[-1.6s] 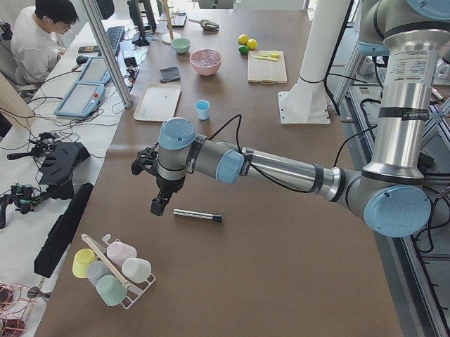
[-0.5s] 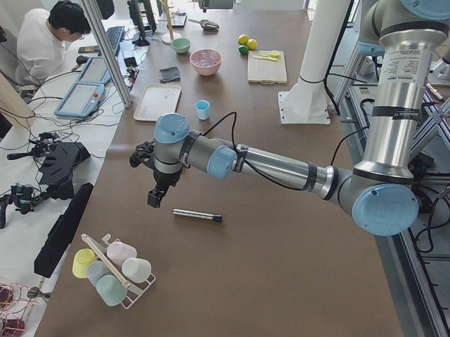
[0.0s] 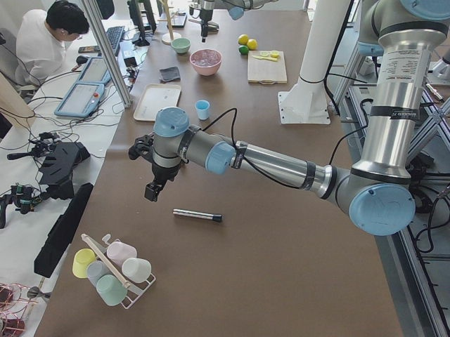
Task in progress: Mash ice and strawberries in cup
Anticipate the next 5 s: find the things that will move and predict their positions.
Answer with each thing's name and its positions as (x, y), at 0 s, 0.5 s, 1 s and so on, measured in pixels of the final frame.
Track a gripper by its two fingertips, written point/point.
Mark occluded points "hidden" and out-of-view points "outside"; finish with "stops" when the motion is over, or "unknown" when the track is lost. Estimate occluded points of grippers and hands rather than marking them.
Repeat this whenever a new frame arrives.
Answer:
robot's right gripper: (203, 43)/(202, 37) (205, 55)/(203, 49) (204, 59)/(202, 51) (204, 61)/(201, 53) (204, 62)/(201, 53) (204, 64)/(201, 55) (203, 63)/(201, 57) stops

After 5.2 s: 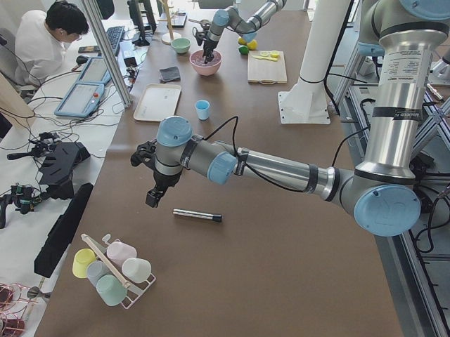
clear ice cube: (205, 62) (205, 58) (205, 57) (199, 70) (195, 83) (198, 94) (200, 102) hidden hidden hidden hidden
robot's right gripper: (205, 64)/(203, 59) (205, 63)/(204, 58) (204, 57)/(203, 52) (195, 65)/(195, 60) (192, 86)/(193, 82) (194, 99)/(195, 94) (199, 103)/(199, 98) (198, 103)/(199, 98) (197, 104)/(198, 99) (195, 100)/(197, 91) (195, 71)/(195, 62)

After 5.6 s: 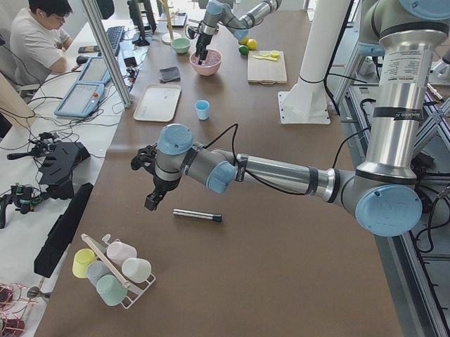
clear ice cube: (198, 63) (198, 63) (198, 63) (198, 63) (198, 63) (198, 63) (196, 63) (195, 64) (195, 71) (195, 79) (195, 87)
robot's right gripper: (199, 66)/(196, 58) (199, 64)/(195, 58) (198, 65)/(195, 59) (198, 67)/(194, 60) (197, 68)/(194, 61) (196, 67)/(194, 64) (196, 67)/(194, 64) (195, 64)/(194, 62) (194, 57)/(194, 55) (194, 71)/(194, 69) (196, 91)/(196, 88)

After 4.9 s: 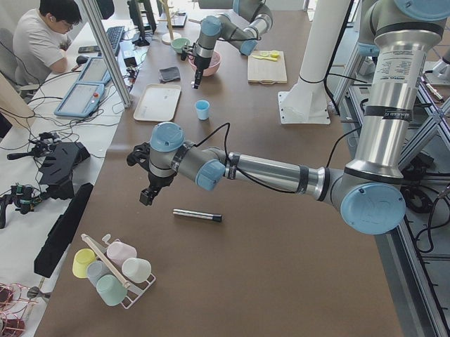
clear ice cube: (195, 86) (199, 94) (203, 102) hidden hidden hidden hidden hidden hidden hidden hidden
robot's left gripper: (149, 203)/(166, 186) (151, 205)/(168, 188) (152, 206)/(169, 189) (152, 206)/(169, 189) (149, 196)/(165, 180) (157, 166)/(172, 152) (171, 149)/(184, 136) (173, 150)/(185, 139) (169, 161)/(180, 150) (173, 165)/(183, 154) (176, 166)/(182, 158)
robot's right gripper: (195, 89)/(196, 86) (199, 100)/(200, 96) (203, 105)/(203, 101) (204, 107)/(205, 103) (203, 101)/(204, 91) (201, 64)/(201, 55) (207, 26)/(204, 19) (217, 10)/(213, 4) (220, 9)/(215, 3) stops

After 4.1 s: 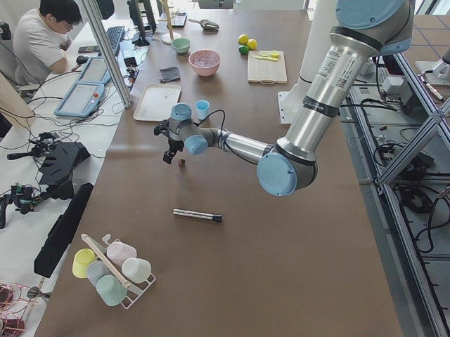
red strawberry: (181, 162) (181, 161) (180, 161) (180, 154) (179, 132) (185, 121) (191, 111) (197, 102) hidden hidden hidden
robot's left gripper: (169, 163)/(180, 152) (174, 165)/(184, 154) (176, 166)/(182, 159) (175, 161)/(178, 157) (174, 137)/(177, 133) (181, 105)/(183, 101) (193, 97)/(196, 93) (194, 102)/(197, 99) (195, 104)/(198, 101) (195, 111)/(199, 105) (177, 119)/(184, 109)

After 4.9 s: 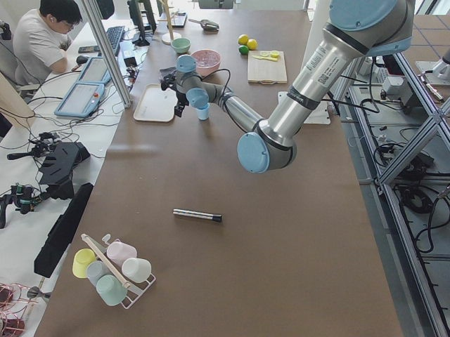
steel muddler with black tip: (198, 215) (198, 215) (198, 215) (198, 215) (198, 215) (198, 215) (198, 216) (190, 200) (171, 159) (177, 118) (183, 83)
robot's left gripper: (181, 116)/(188, 105) (157, 148)/(164, 135) (155, 192)/(163, 176) (165, 218)/(173, 201) (177, 224)/(184, 206) (181, 223)/(188, 206) (186, 220)/(189, 212) (182, 209)/(184, 203) (159, 158)/(161, 153) (154, 106)/(156, 101) (174, 82)/(176, 78)

